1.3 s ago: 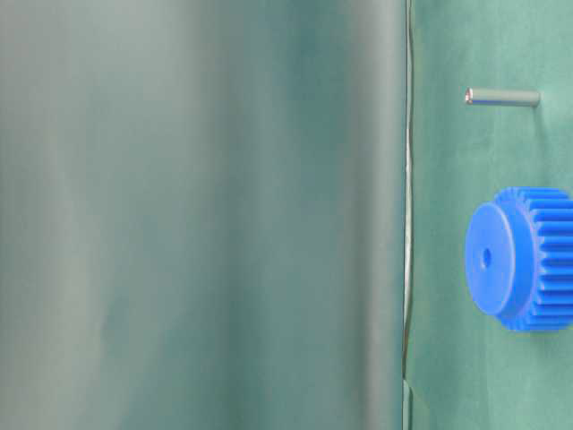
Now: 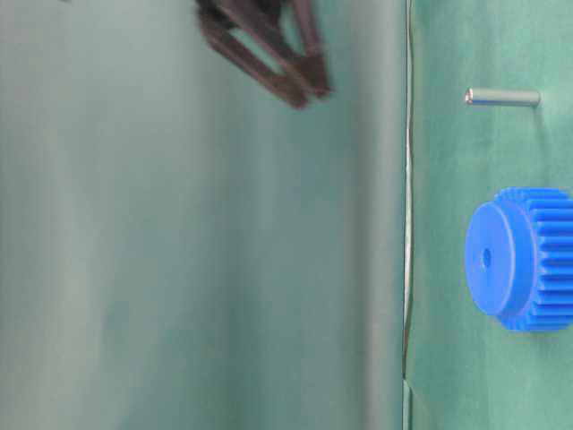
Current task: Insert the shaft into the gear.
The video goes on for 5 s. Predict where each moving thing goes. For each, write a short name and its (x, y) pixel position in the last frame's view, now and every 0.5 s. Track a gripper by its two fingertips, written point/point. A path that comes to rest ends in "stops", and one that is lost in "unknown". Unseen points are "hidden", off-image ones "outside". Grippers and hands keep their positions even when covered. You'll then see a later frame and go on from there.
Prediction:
silver metal shaft: (502, 97) (502, 97) (502, 97) (502, 97) (466, 105) (420, 153) (385, 207) (410, 266) (484, 260) (489, 259) (499, 258)
black robot gripper: (326, 94)/(302, 105) (427, 99)/(394, 105) (504, 102)/(469, 106) (489, 103)/(478, 106) (451, 111)/(442, 114) (403, 158)/(396, 161) (367, 212)/(361, 215) (393, 274)/(387, 276) (468, 271)/(460, 271) (472, 269)/(465, 268) (482, 266)/(474, 267)

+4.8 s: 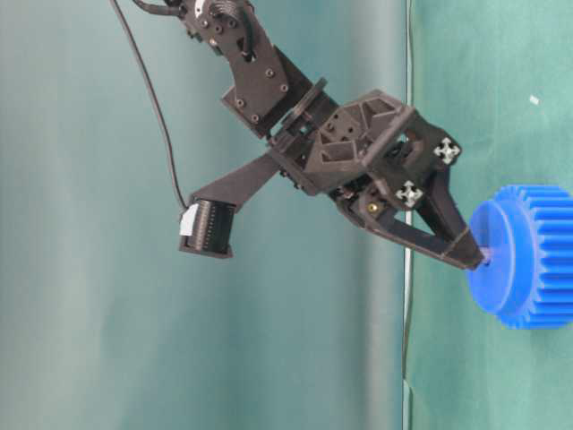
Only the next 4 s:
silver metal shaft: (496, 256) (504, 260) stops
black robot gripper: (479, 263)/(471, 264) (486, 271)/(479, 270) (489, 271)/(465, 262) (376, 246)/(359, 241) (263, 220)/(252, 219) (188, 141)/(183, 130) (150, 38)/(150, 18) (159, 22)/(156, 20) (162, 22)/(158, 20)

